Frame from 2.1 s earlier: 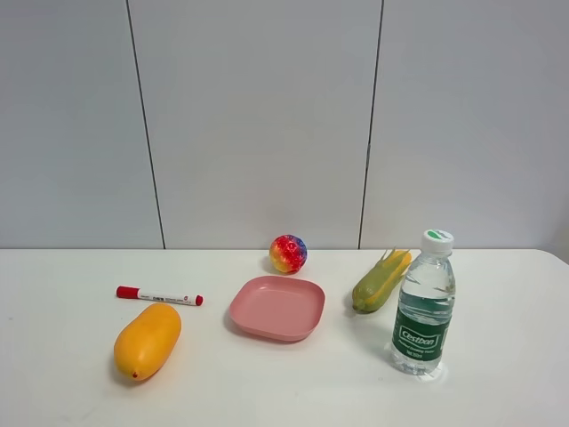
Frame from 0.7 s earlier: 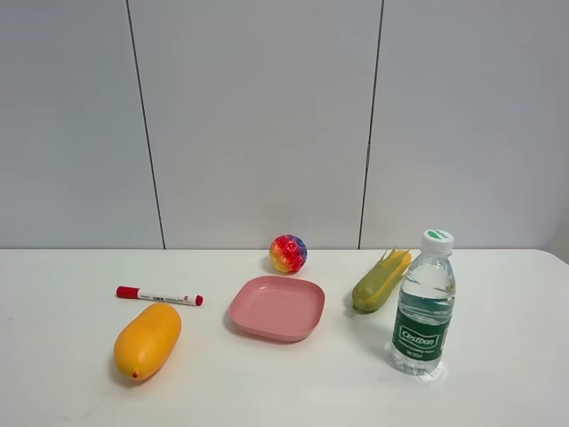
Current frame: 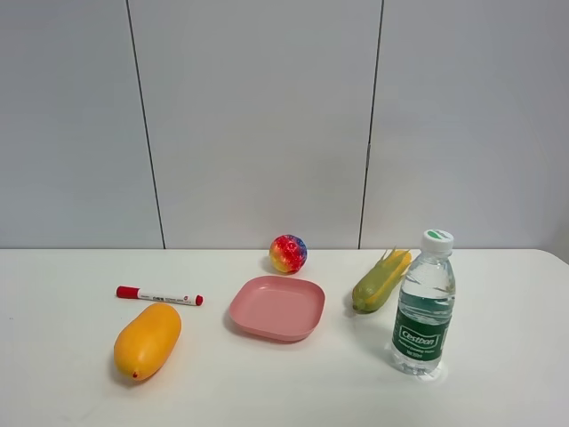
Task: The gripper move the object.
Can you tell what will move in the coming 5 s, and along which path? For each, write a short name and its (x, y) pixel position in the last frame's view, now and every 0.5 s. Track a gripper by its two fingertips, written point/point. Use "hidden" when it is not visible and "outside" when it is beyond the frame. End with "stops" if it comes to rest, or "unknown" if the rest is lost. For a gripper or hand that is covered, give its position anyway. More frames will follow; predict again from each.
black two-finger gripper: outside outside outside (368, 212)/(433, 231) (351, 235)/(414, 254) (353, 253)/(419, 270) (354, 267)/(420, 282) (357, 272)/(419, 285) (363, 272)/(417, 283) (368, 272)/(415, 281) (372, 272)/(409, 280)

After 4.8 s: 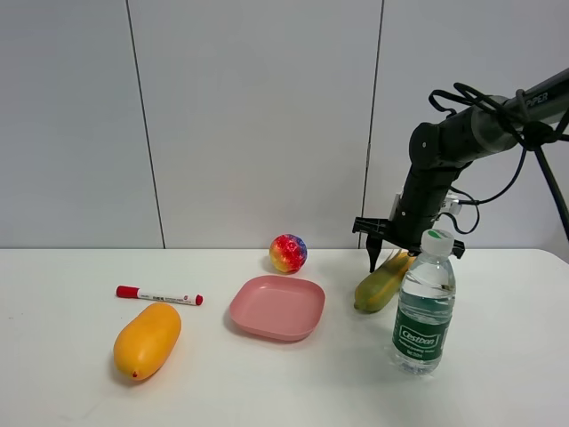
corn cob with green husk: (383, 283) (385, 287) (361, 193) (273, 83) (173, 133) (162, 221) (189, 259) (216, 296) (238, 322) (259, 348) (281, 374)
black two-finger gripper: (371, 272)/(413, 280) (374, 273)/(401, 279) (350, 179)/(376, 188) (254, 64)/(279, 72) (142, 127)/(162, 118) (129, 225)/(149, 211) (156, 265)/(172, 251) (183, 305)/(195, 290) (206, 334)/(215, 317) (229, 363)/(235, 344) (252, 391)/(255, 371)

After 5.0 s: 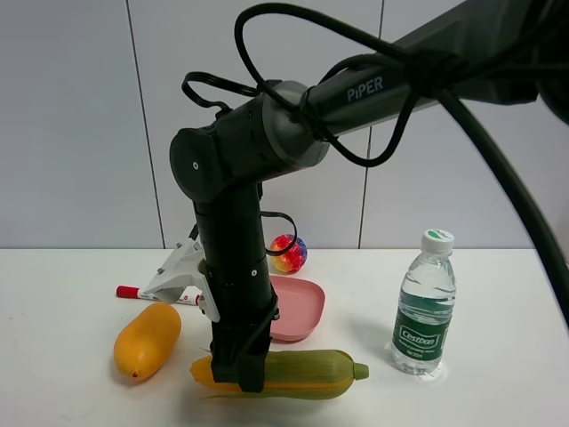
corn cob with green husk: (281, 374) (287, 389) stops
black two-finger gripper: (252, 391)/(255, 371) (238, 338)/(247, 308) (217, 194)/(236, 171) outside outside outside outside outside outside outside outside

